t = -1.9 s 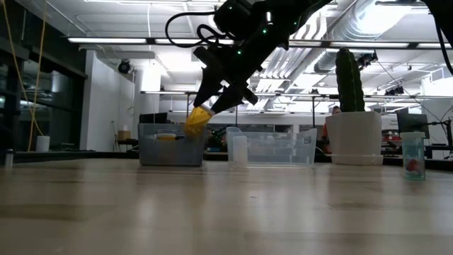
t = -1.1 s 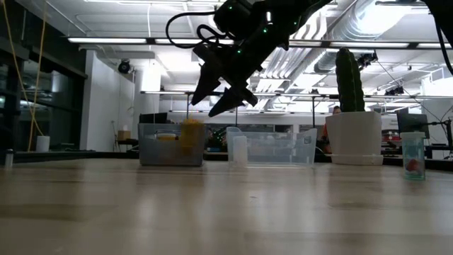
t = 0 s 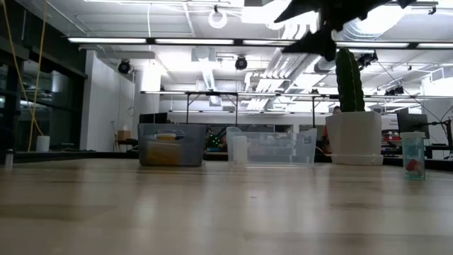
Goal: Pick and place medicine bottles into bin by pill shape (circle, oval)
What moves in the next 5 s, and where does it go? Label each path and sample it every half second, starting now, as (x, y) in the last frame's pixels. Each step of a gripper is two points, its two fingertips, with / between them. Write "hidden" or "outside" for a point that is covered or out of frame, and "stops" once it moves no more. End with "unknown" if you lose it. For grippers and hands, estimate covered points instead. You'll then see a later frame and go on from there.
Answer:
robot's right gripper: (274, 21)/(281, 49) outside/(282, 23) outside/(282, 23) outside/(282, 23) outside/(282, 24) outside/(282, 24) (282, 1)/(284, 29) stops

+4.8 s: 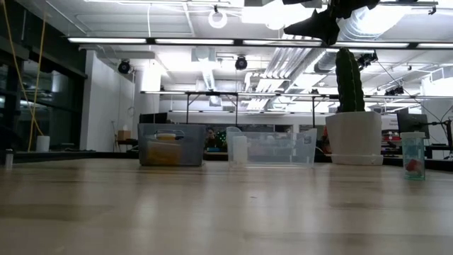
robot's left gripper: outside outside outside outside outside (192, 75)/(194, 72) (183, 135)/(185, 135) (178, 148)/(181, 149) (176, 144)/(181, 144) (190, 42)/(194, 32) outside

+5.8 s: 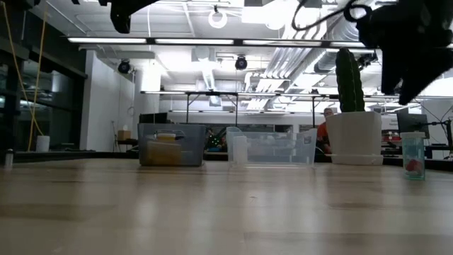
teal bottle with red pills: (413, 156) (413, 156) (413, 156) (406, 147) (341, 95) (249, 30) (230, 20) (224, 19) (223, 18) (222, 16) (221, 14)
robot's left gripper: outside outside outside outside outside (185, 14)/outside (222, 30)/(225, 4) (229, 27)/(230, 0) (229, 23)/(230, 7) (229, 21)/(229, 12) (212, 22)/(212, 15)
robot's right gripper: (384, 95)/(402, 106) (404, 138)/(426, 137) (407, 144)/(424, 143) (407, 142)/(416, 141) (334, 80)/(340, 86) (256, 17)/(258, 26) (236, 12)/(238, 21) (234, 6)/(235, 15) (234, 6)/(235, 14) (233, 5)/(235, 14) outside/(243, 2)

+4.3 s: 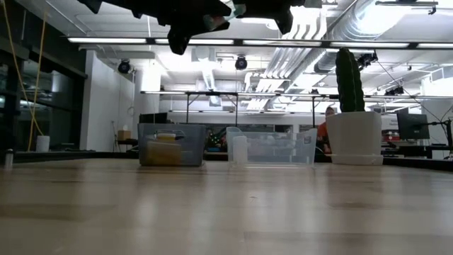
teal bottle with red pills: (223, 17) (221, 14) hidden hidden hidden hidden (168, 143) (168, 147) hidden hidden hidden
robot's left gripper: (229, 21)/(229, 11) (226, 22)/(226, 14) outside outside (177, 8)/(179, 3) (177, 115)/(180, 113) (172, 147)/(175, 147) (169, 144)/(176, 144) (190, 39)/(194, 25) outside outside
robot's right gripper: (234, 5)/(235, 14) outside/(237, 11) outside/(267, 11) outside stops

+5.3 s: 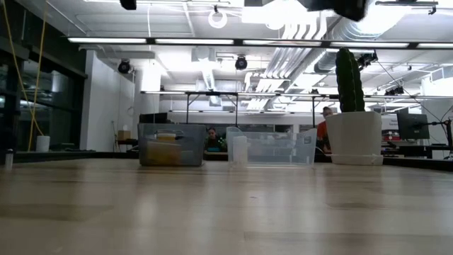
translucent teal pill bottle: hidden hidden hidden hidden hidden hidden (268, 29) (245, 24) (269, 59) (280, 123) (282, 143)
robot's right gripper: outside/(308, 10) outside outside outside outside (449, 85)/outside (263, 19)/(266, 28) (250, 15)/(251, 23) (268, 47)/(272, 50) (281, 116)/(286, 116) (281, 138)/(286, 138)

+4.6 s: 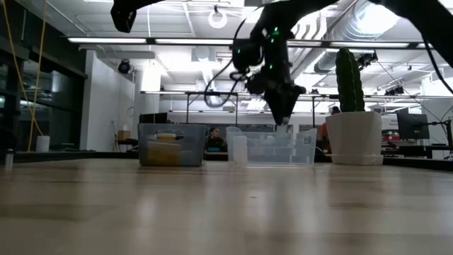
translucent teal pill bottle: (282, 137) (282, 145) (282, 149) stops
robot's right gripper: (281, 125)/(286, 125) (279, 138)/(284, 138) (268, 138)/(279, 138) (256, 90)/(263, 92) outside/(264, 18) outside/(269, 4) outside outside outside outside outside

